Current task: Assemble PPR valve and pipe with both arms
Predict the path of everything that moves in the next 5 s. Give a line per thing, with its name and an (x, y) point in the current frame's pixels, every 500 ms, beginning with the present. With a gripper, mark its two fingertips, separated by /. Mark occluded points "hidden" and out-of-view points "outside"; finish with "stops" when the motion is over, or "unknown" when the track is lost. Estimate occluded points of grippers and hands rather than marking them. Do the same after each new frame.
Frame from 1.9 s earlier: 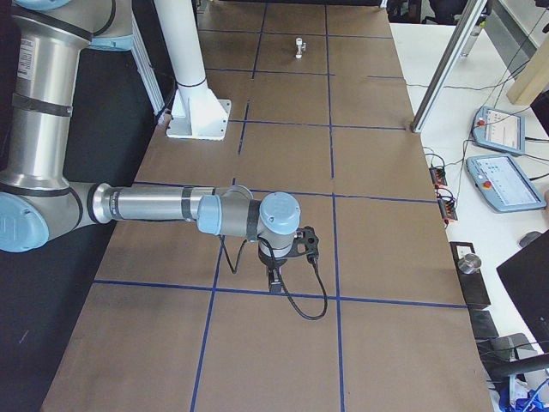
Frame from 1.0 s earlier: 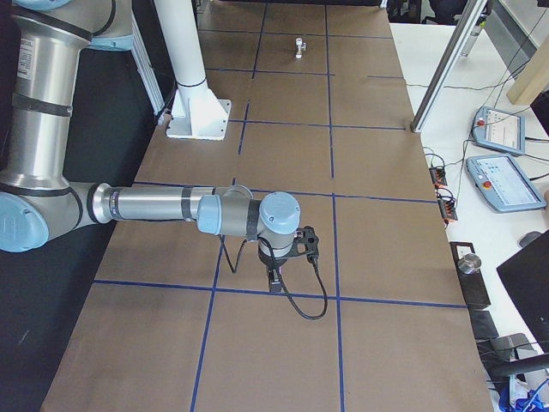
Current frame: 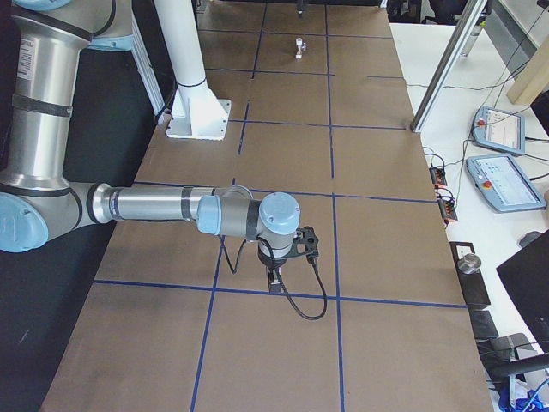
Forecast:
white PPR valve: (299, 48) (299, 48) (299, 48) (299, 48) (299, 48) (299, 48) (299, 48) (301, 48) (305, 58) (306, 74) (302, 97)
robot's left gripper: (305, 13)/(301, 19) (298, 31)/(296, 39) (299, 36)/(298, 44) (301, 38)/(300, 47) (300, 39)/(299, 47) (300, 41)/(299, 47) (300, 43)/(300, 46) (302, 42)/(302, 46) (311, 47)/(311, 50) (307, 72)/(309, 75) (302, 96)/(305, 100)

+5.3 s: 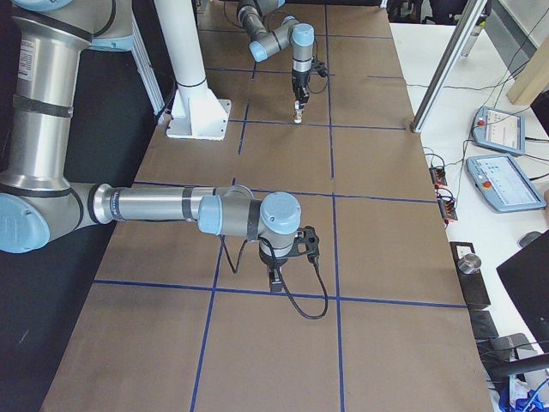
robot's left gripper: (299, 105)/(302, 109) (297, 108)/(300, 112) (296, 106)/(300, 113) (293, 94)/(297, 105) (299, 56)/(296, 66) (313, 17)/(307, 26) outside stops
robot's right gripper: (270, 255)/(273, 285) (270, 255)/(273, 285) (270, 255)/(273, 285) (270, 254)/(274, 284) (275, 251)/(280, 280) (280, 243)/(287, 271) (291, 226)/(296, 251) (290, 218)/(293, 241) (293, 211)/(294, 232) (291, 216)/(292, 238) (290, 219)/(291, 240)

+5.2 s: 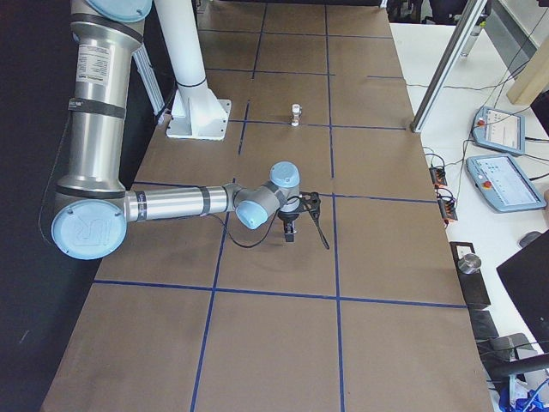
small chrome pipe fitting: (290, 233) (291, 230) (293, 225) (300, 179) (308, 129) (304, 112) (299, 100) stops
robot's right gripper: (289, 220)/(290, 240) (288, 228)/(288, 235) (292, 221)/(292, 228) (308, 183)/(307, 189) (309, 127)/(307, 132) (302, 98)/(298, 102) (300, 95)/(296, 99) stops

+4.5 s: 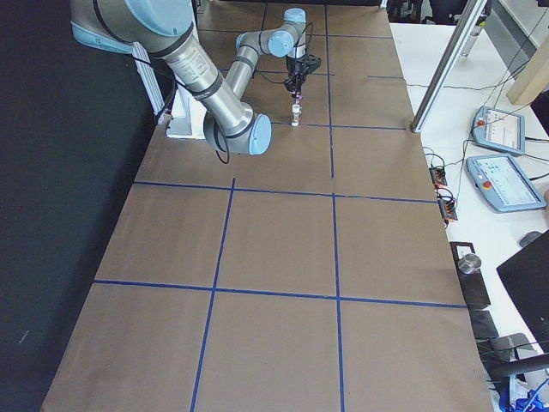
robot's right gripper: (298, 95)/(294, 98) (298, 96)/(294, 99) (298, 98)/(294, 101) (298, 99)/(295, 102) (298, 101)/(295, 104) (296, 101)/(292, 104) (296, 103)/(292, 106) (296, 104)/(292, 106) (297, 102)/(290, 108) (300, 98)/(290, 107) (314, 109)/(307, 119)

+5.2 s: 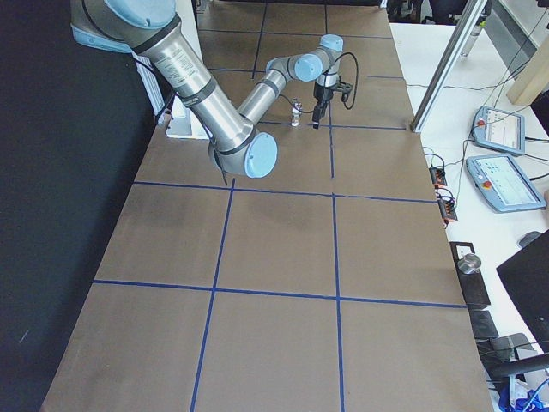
robot's right gripper: (321, 117)/(315, 128) (336, 157)/(337, 172) (320, 205)/(326, 226) (292, 238)/(297, 264) (283, 246)/(287, 274) (282, 246)/(287, 273) (282, 247)/(287, 274) (280, 251)/(284, 279) (277, 256)/(281, 284) (281, 258)/(283, 288) (281, 263)/(280, 295)

